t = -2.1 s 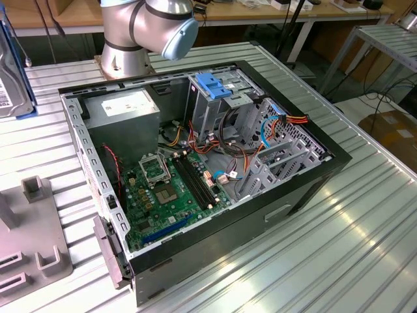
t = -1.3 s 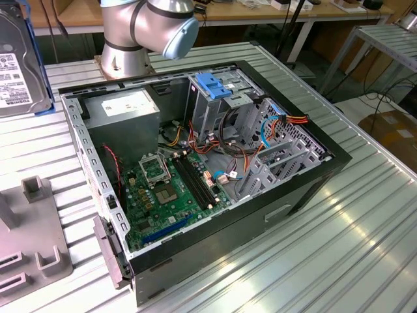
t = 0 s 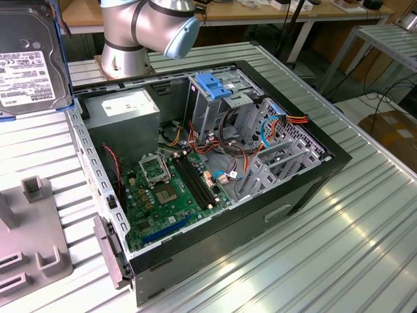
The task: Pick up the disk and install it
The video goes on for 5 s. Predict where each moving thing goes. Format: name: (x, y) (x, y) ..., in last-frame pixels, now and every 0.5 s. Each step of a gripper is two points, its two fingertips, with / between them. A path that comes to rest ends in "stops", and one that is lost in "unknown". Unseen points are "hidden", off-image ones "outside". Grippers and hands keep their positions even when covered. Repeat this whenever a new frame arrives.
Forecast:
hard disk in blue caddy: (27, 57) (34, 57) (41, 56) (48, 56) (57, 55) (67, 54) (77, 53) (81, 56) (91, 57) (102, 57) (113, 57)
gripper: outside outside (1, 37)/(4, 49) (14, 36)/(17, 48) (27, 35)/(31, 46) (39, 34)/(43, 45) (49, 33)/(53, 44) (53, 37)/(58, 48) (63, 38)/(68, 49) (78, 37)/(83, 48) (90, 37)/(96, 48)

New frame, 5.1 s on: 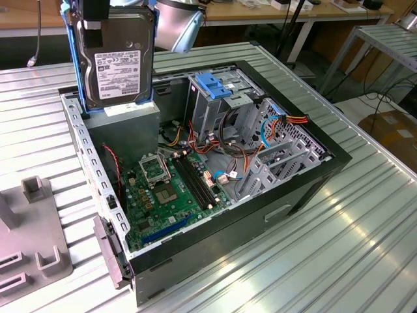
hard disk in blue caddy: (115, 57) (120, 61) (124, 65) (136, 66) (146, 66) (154, 66) (155, 66) (156, 66) (156, 66) (157, 67) (158, 68)
gripper: (91, 38)/(97, 48) (95, 42)/(101, 53) (100, 47)/(107, 58) (111, 48)/(118, 59) (123, 47)/(129, 58) (132, 47)/(139, 57) (133, 46)/(140, 57) stops

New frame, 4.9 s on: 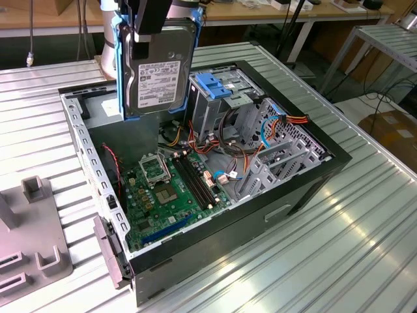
hard disk in blue caddy: (158, 68) (161, 70) (166, 71) (174, 72) (181, 71) (188, 71) (197, 70) (204, 69) stops
gripper: (135, 48)/(142, 59) (137, 50)/(145, 61) (144, 52)/(152, 63) (152, 53)/(160, 64) (159, 52)/(167, 63) (168, 52)/(176, 62) (178, 50)/(187, 61) (187, 50)/(195, 60) stops

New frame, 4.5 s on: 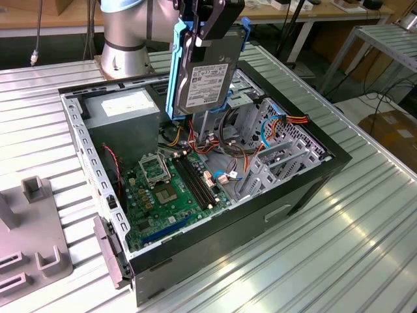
hard disk in blue caddy: (207, 70) (207, 70) (208, 71) (210, 73) (214, 78) (220, 85) (232, 87) (242, 88) (247, 91) (254, 95) (262, 100)
gripper: (189, 51)/(197, 61) (189, 51)/(198, 61) (189, 51)/(198, 62) (191, 54)/(200, 64) (195, 57)/(204, 68) (201, 64)/(211, 75) (215, 68)/(225, 79) (225, 67)/(235, 78) (231, 71)/(241, 82) (241, 79)/(252, 90) (248, 80)/(259, 92)

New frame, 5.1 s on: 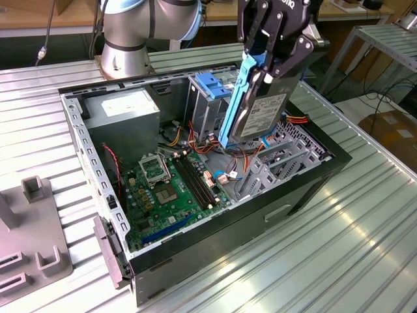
hard disk in blue caddy: (263, 101) (271, 108) (277, 111) (281, 112) (287, 112) (289, 113) (292, 113) (296, 113) (297, 114) stops
gripper: (249, 81)/(260, 93) (257, 87)/(269, 99) (266, 90)/(278, 101) (269, 91)/(281, 102) (275, 92)/(287, 103) (280, 93)/(292, 104) (282, 94)/(294, 105) (287, 94)/(298, 105) (289, 94)/(301, 105) stops

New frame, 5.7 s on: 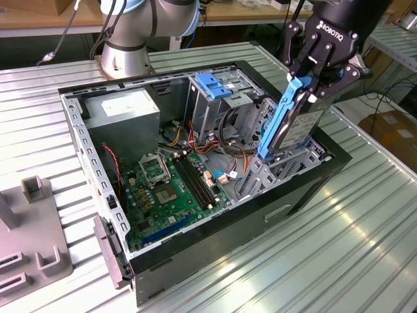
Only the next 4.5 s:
hard disk in blue caddy: (298, 118) (298, 119) (298, 120) (298, 121) (298, 122) (298, 124) (296, 126) (295, 128) stops
gripper: (291, 98)/(302, 109) (291, 99)/(302, 110) (291, 99)/(303, 110) (292, 101)/(304, 112) (292, 102)/(303, 113) (291, 104)/(303, 115) (290, 107)/(301, 117) (288, 109)/(300, 120) stops

